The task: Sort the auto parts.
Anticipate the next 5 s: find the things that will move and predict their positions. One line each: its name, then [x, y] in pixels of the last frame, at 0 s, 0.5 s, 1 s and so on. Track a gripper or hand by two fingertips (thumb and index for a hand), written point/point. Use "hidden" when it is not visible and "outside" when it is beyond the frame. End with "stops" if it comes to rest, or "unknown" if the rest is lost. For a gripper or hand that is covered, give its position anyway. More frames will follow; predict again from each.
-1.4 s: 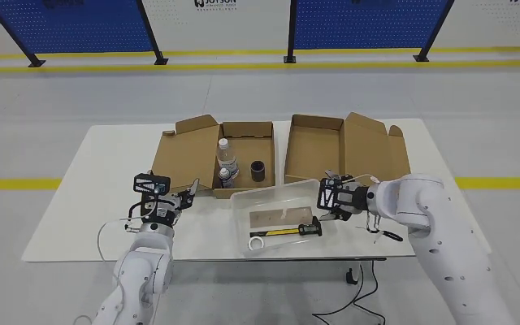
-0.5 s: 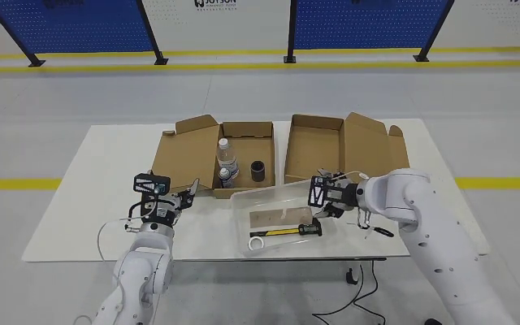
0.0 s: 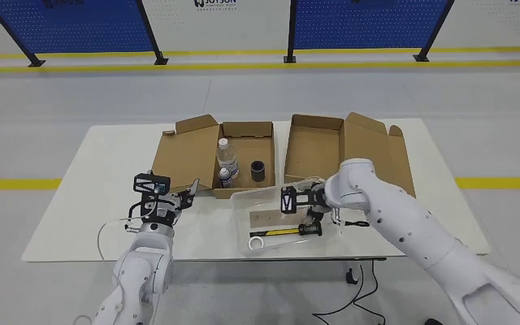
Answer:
hammer with yellow and black handle: [289, 231] [290, 232] [290, 233] [290, 235] [291, 235] [291, 235] [290, 235] [288, 231] [282, 217] [280, 201] [278, 182]
robot's right gripper: [306, 224]/[306, 186] [310, 232]/[309, 212] [312, 238]/[308, 216] [311, 241]/[308, 216] [315, 242]/[314, 213] [306, 246]/[302, 220] [305, 245]/[302, 225] [303, 235]/[301, 225] [297, 224]/[297, 213] [295, 209]/[296, 198] [294, 193]/[297, 183]

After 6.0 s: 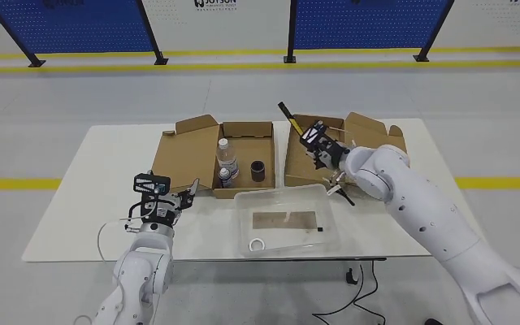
hammer with yellow and black handle: [302, 134] [320, 128] [316, 138] [311, 148] [305, 154] [306, 159] [312, 164] [316, 167] stops
white handheld controller: hidden [516, 190] [513, 202] [511, 212] [513, 213] hidden hidden hidden hidden hidden hidden
human hand on the right: outside [516, 191]/[515, 201] [508, 201]/[510, 211] [503, 210]/[507, 220] [508, 214]/[513, 225] outside outside outside outside outside outside
robot's right gripper: [310, 151]/[317, 143] [322, 144]/[331, 139] [318, 152]/[326, 149] [311, 164]/[319, 160] [306, 170]/[313, 166] [314, 171]/[322, 168] [319, 172]/[334, 167] [307, 162]/[337, 145] [294, 183]/[317, 144] [271, 234]/[290, 193] [270, 240]/[288, 202]

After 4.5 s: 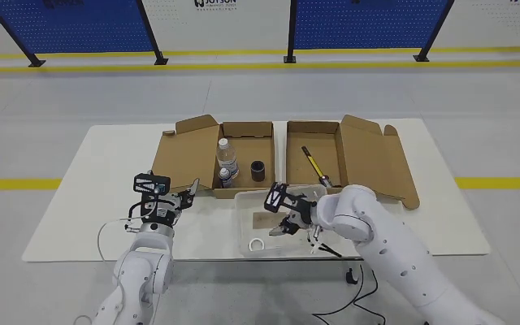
white ring: [257, 245] [257, 245] [257, 245] [257, 245] [257, 245] [257, 245] [255, 247] [252, 247] [255, 246] [267, 240] [273, 237]
robot's right gripper: [271, 234]/[290, 193] [270, 240]/[288, 202] [270, 240]/[288, 202] [266, 245]/[289, 207] [266, 238]/[277, 219] [263, 245]/[272, 228] [262, 244]/[270, 228] [255, 244]/[263, 228] [253, 247]/[261, 230] [267, 237]/[277, 222] [274, 236]/[283, 223]

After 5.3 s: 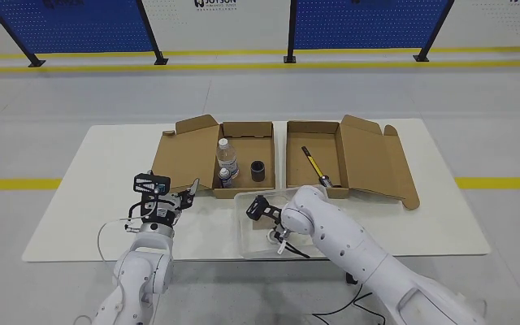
white ring: [275, 236] [273, 230] [275, 217] [282, 210] [288, 206] [297, 197] [306, 188] [315, 179] stops
robot's right gripper: [276, 235]/[283, 225] [279, 229]/[279, 228] [273, 213]/[274, 213] [286, 209]/[287, 208] [291, 202]/[291, 202] [327, 167]/[327, 167] [335, 166]/[336, 166] [319, 176]/[323, 174] [302, 175]/[336, 161] [328, 154]/[371, 145] [361, 177]/[410, 169]

